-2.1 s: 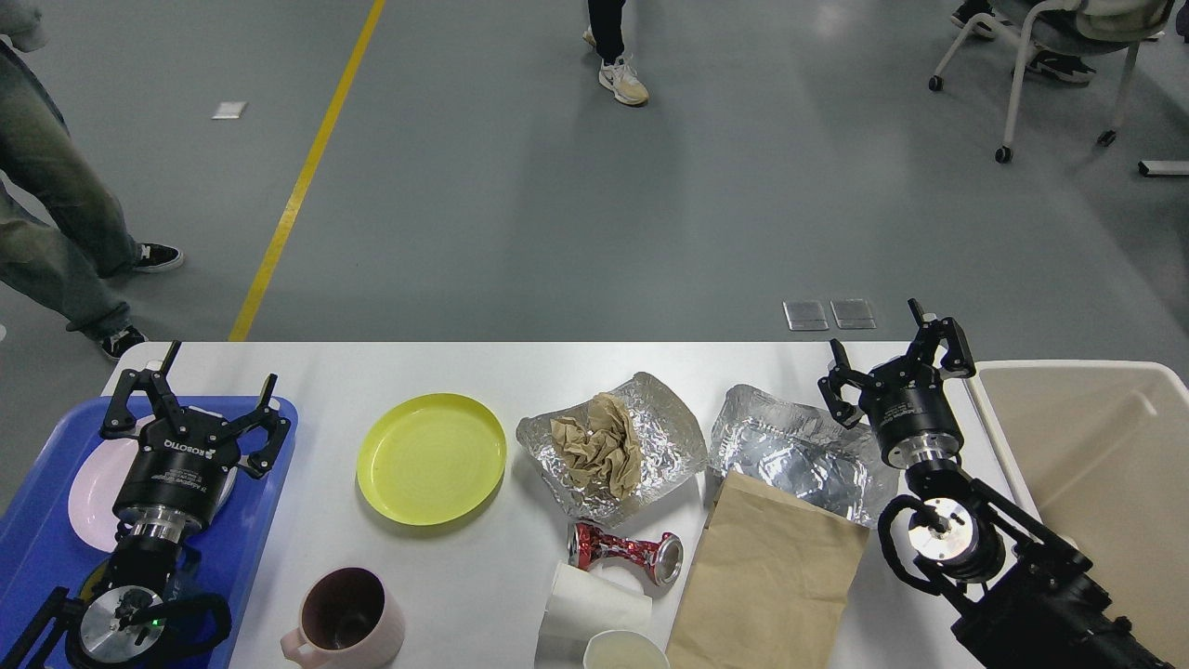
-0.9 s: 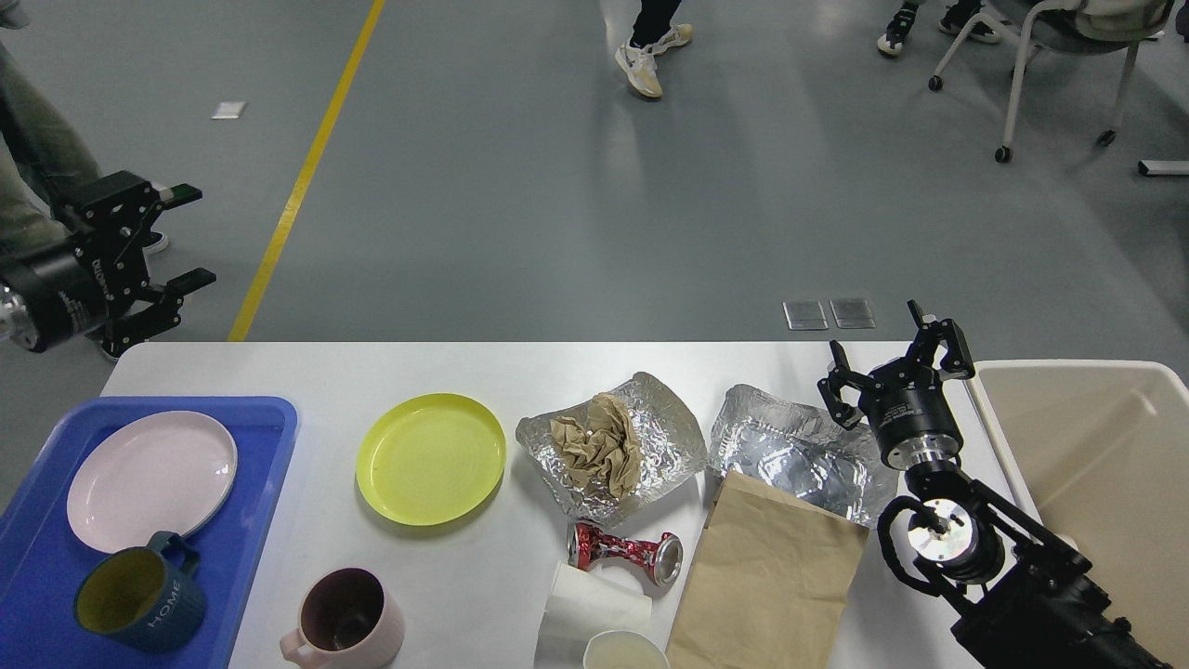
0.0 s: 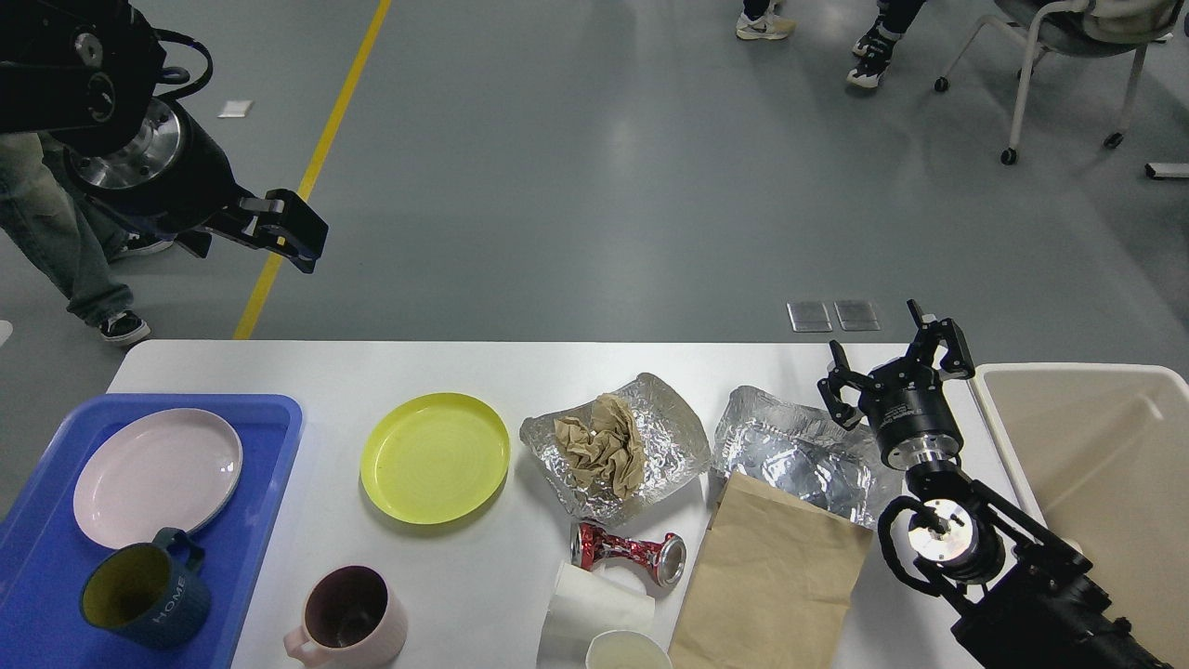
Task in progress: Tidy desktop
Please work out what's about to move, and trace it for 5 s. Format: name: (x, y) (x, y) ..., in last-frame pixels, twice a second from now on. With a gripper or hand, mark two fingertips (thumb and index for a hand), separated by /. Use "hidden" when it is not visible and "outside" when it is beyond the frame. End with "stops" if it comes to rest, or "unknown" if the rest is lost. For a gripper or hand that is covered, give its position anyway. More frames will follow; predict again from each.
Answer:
pink mug: (346, 621) (346, 621) (346, 621) (346, 621) (346, 621) (346, 621) (336, 622) (313, 572) (297, 457) (301, 410) (151, 399)
robot's left gripper: (307, 259)/(210, 244) (373, 312)/(256, 321) (383, 335)/(267, 345) (349, 495)/(255, 499) (326, 586)/(249, 566) (344, 603)/(296, 587) (311, 610)/(311, 610) (291, 578)/(291, 578) (253, 436)/(253, 436) (286, 413)/(286, 413) (126, 383)/(126, 383)

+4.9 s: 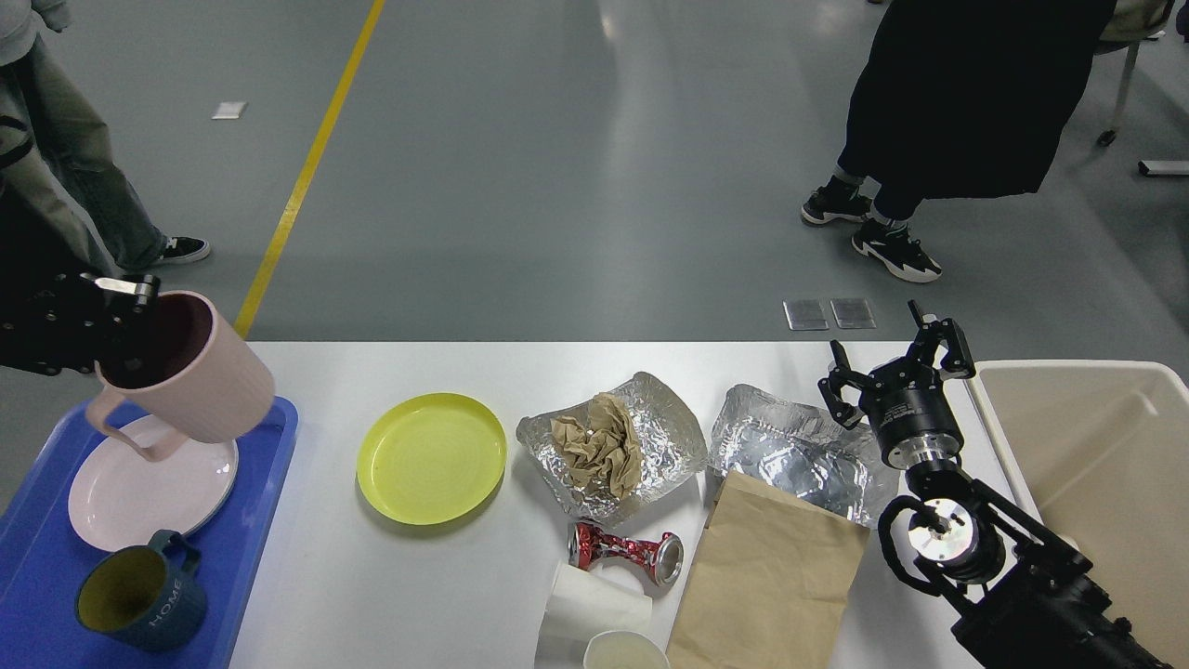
pink mug: (186, 372) (6, 511) (0, 626) (4, 622) (15, 604) (22, 599) stops
robot's left gripper: (166, 379)/(166, 379) outside outside outside outside outside outside (110, 301)/outside (324, 290)/(212, 309) (353, 313)/(236, 327) (358, 398)/(260, 416)

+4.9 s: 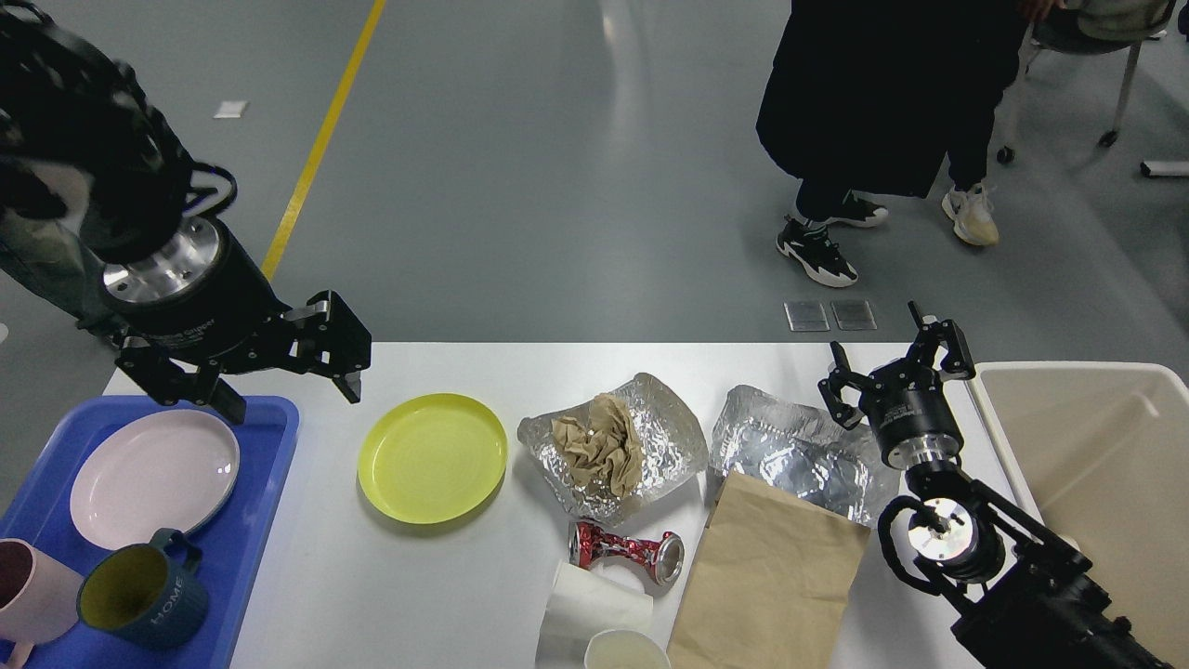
yellow plate: (431, 459) (431, 459) (431, 459) (431, 459) (431, 459) (431, 459) (431, 459) (431, 459) (435, 471) (403, 410) (418, 344)
small clear spray bottle: hidden (970, 173) (959, 320) (953, 331) (953, 331) (953, 331) (953, 331) (953, 331) (953, 331) hidden hidden
human hand: outside (981, 138)/(992, 152) (967, 292)/(978, 307) (1148, 15)/(1167, 45) outside outside outside outside (966, 303)/(962, 333) (1102, 15)/(1114, 29) outside
robot's left gripper: (351, 390)/(246, 409) (370, 439)/(293, 470) (384, 483)/(327, 533) (378, 467)/(334, 519) (373, 465)/(337, 508) (376, 476)/(352, 501) (379, 491)/(365, 504) (378, 504)/(374, 508) (373, 515)/(373, 515) (313, 440)/(313, 440) (312, 359)/(312, 359)

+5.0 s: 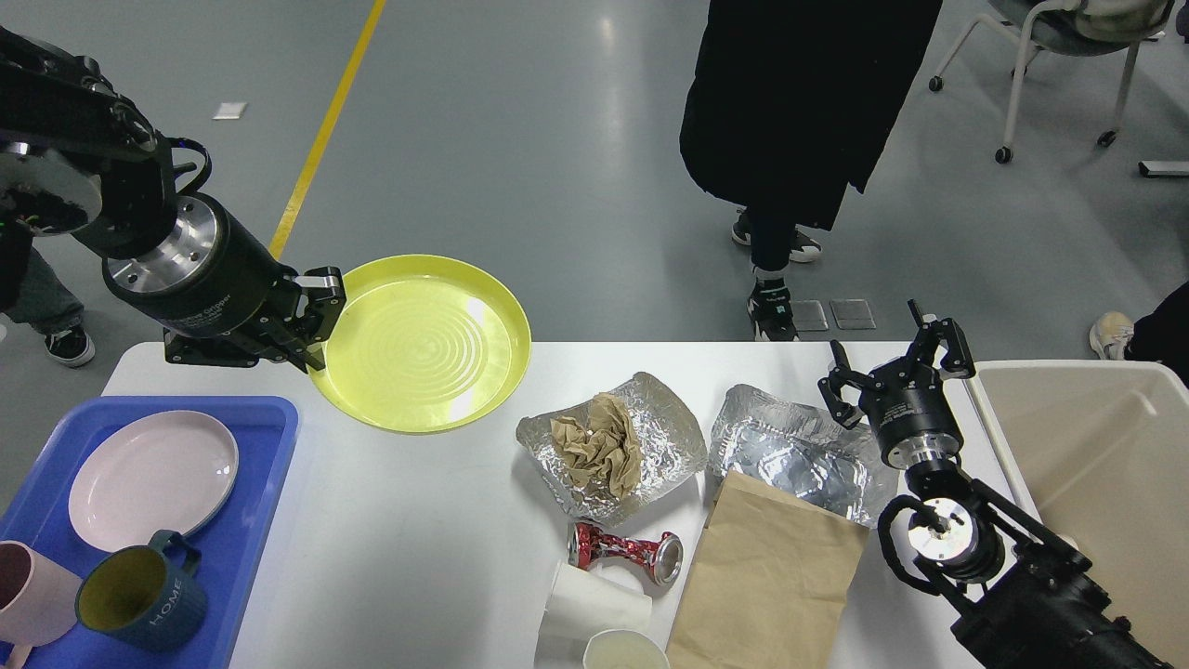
yellow plate: (418, 344) (254, 339) (130, 411) (113, 450) (126, 464) (141, 465) (150, 477) stops
robot's left gripper: (312, 359)/(312, 359) (180, 362)/(180, 362) (11, 449)/(11, 449) (8, 501)/(8, 501) (38, 513)/(38, 513) (53, 511)/(53, 511) (77, 487)/(23, 527) (65, 381)/outside (160, 234)/(96, 289) (203, 103)/(241, 188) (248, 260)/(319, 301)

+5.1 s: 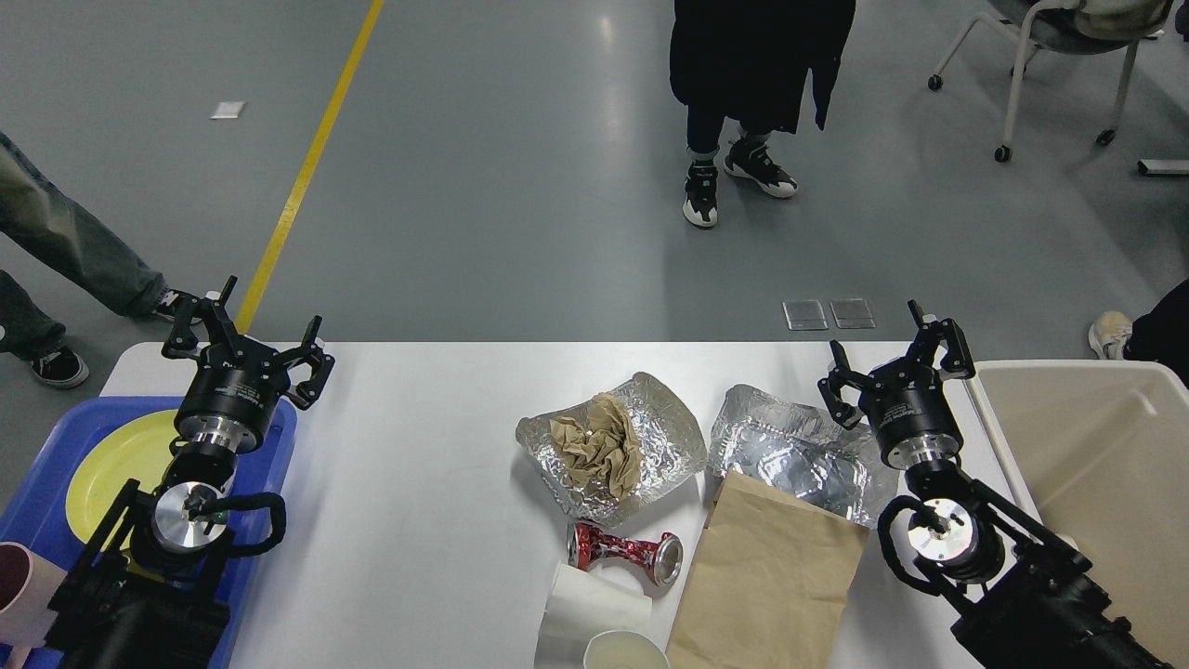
robot's left gripper: (248, 274)/(320, 312) (232, 326)/(310, 361) (222, 307)/(305, 340) (256, 327)/(333, 358) (250, 320)/(333, 345) (243, 326)/(326, 348) (237, 322)/(319, 348) stops
robot's right gripper: (910, 302)/(840, 338) (910, 302)/(841, 338) (910, 302)/(840, 338) (910, 302)/(840, 338) (910, 302)/(840, 339) (910, 301)/(841, 338) (910, 301)/(841, 338) (910, 302)/(841, 338) (913, 300)/(842, 336) (1026, 296)/(947, 330) (1003, 368)/(932, 404)

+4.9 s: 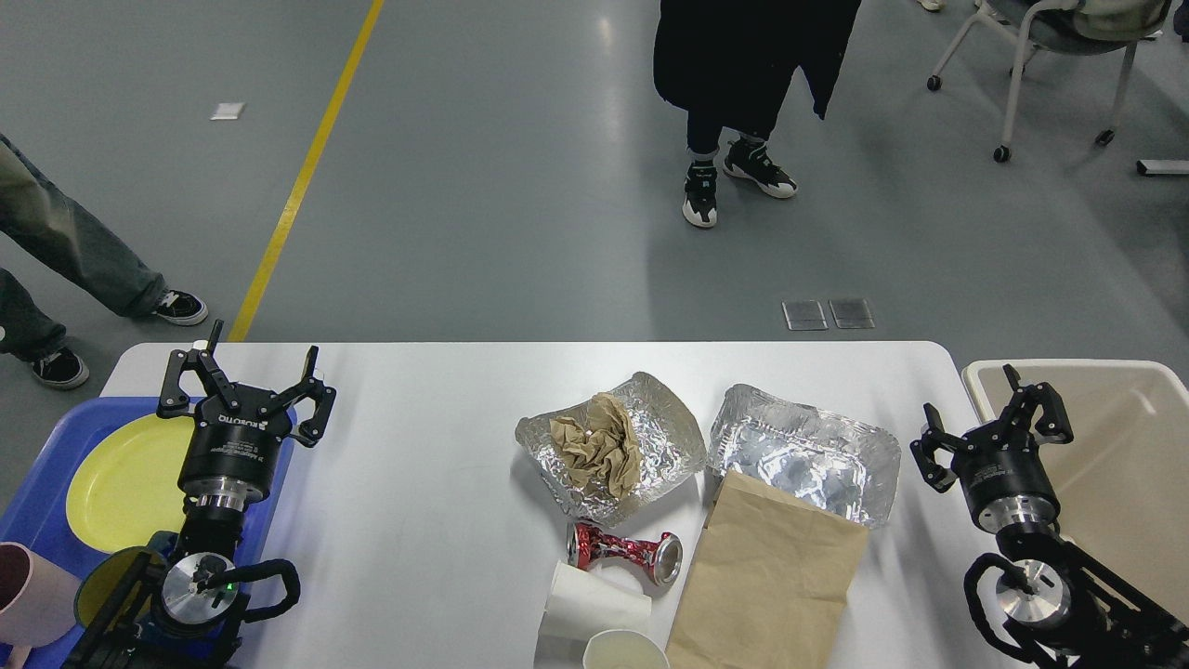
robot's right gripper: (1006, 367)/(934, 403) (987, 368)/(917, 403) (960, 311)/(899, 359) (900, 229)/(893, 298) (799, 264)/(855, 309) (830, 403)/(939, 397) (842, 464)/(948, 469) (823, 562)/(909, 585) (784, 579)/(860, 618) (776, 586)/(810, 604) (797, 607)/(797, 607)

